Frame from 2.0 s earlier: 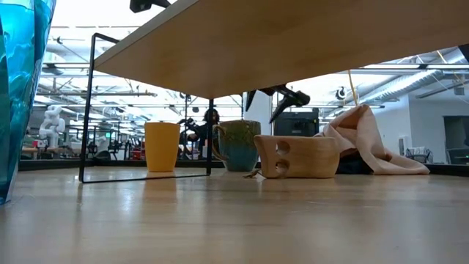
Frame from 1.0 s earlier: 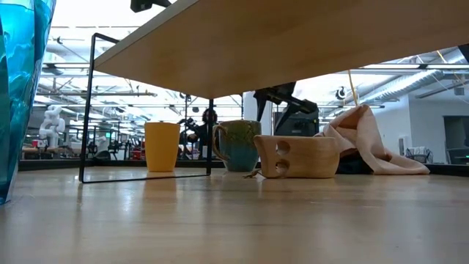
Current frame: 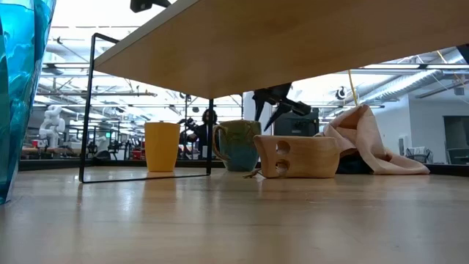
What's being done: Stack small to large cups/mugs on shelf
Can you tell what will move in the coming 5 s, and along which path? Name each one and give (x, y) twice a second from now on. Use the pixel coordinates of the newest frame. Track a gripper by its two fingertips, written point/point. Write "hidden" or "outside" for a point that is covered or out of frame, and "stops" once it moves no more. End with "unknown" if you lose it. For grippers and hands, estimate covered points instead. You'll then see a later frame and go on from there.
green and blue ceramic mug: (238, 146) (237, 144) (235, 131) (234, 100) hidden hidden hidden hidden hidden hidden hidden
right gripper: (256, 125)/(264, 131) (257, 130)/(259, 132) (254, 119)/(257, 121) (255, 88)/(257, 90) outside outside outside outside outside outside outside

